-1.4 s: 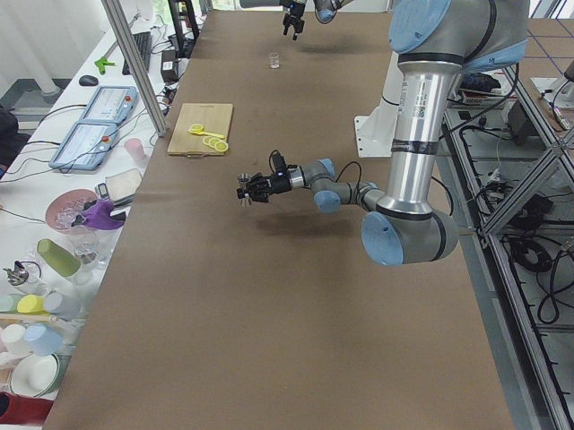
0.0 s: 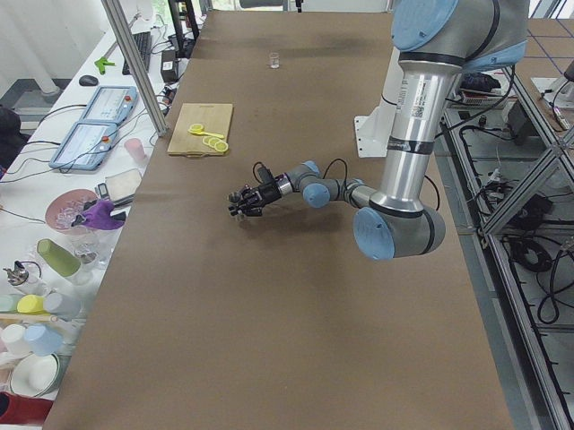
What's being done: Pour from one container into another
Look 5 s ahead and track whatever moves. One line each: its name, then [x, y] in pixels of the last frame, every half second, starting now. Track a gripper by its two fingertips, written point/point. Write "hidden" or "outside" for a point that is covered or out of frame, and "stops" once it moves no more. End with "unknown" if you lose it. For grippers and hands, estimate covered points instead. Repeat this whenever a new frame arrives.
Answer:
robot's left gripper: [231, 214]/[229, 210] [235, 215]/[233, 211] [236, 216]/[233, 209] [241, 219]/[233, 202] [238, 213]/[230, 195] [238, 210]/[230, 192] [234, 196]/[228, 178] [224, 172]/[223, 157] [231, 167]/[238, 155] [237, 166]/[249, 153] [215, 177]/[231, 161]

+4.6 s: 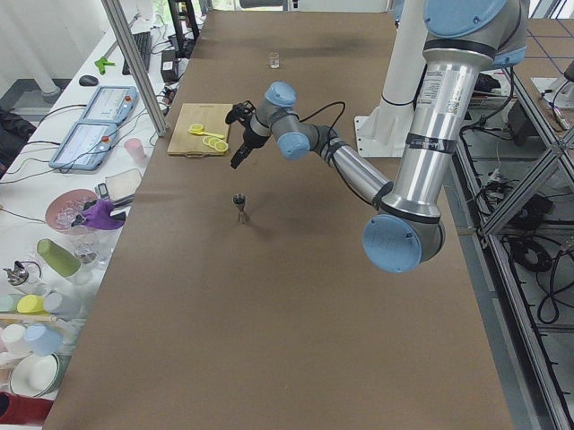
robot's left gripper: [234, 167]/[247, 153] [212, 182]/[228, 164] [199, 206]/[217, 185] [207, 240]/[221, 214] [212, 264]/[224, 236] [246, 301]/[256, 268] [263, 312]/[269, 278] [253, 308]/[258, 274] [247, 307]/[254, 273] stops

